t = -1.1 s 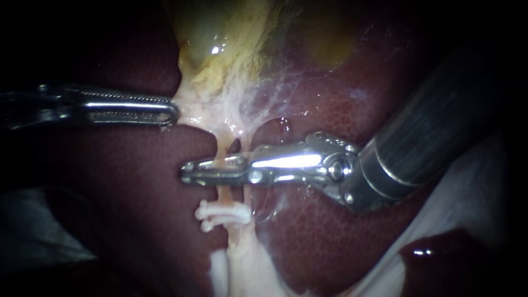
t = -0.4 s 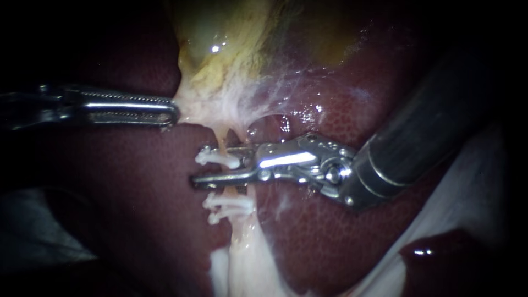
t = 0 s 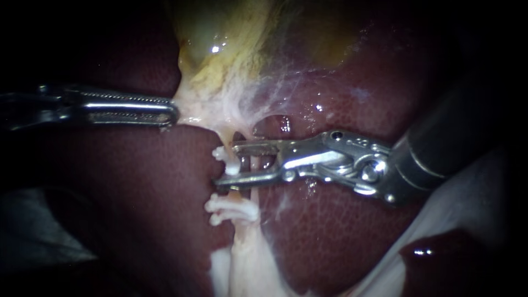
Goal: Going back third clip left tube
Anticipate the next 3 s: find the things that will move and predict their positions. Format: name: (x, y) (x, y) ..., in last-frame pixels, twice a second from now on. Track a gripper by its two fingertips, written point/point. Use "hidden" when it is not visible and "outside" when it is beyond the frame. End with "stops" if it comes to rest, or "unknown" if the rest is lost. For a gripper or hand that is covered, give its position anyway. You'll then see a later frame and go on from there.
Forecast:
white surgical clip: (226, 160) (224, 163) (214, 164) (216, 160) stops
right gripper: (226, 148)/(214, 184) (233, 146)/(221, 184) (189, 171)/(182, 210) (192, 156)/(182, 196) (229, 142)/(216, 187) (258, 141)/(249, 191) (309, 144)/(310, 197)

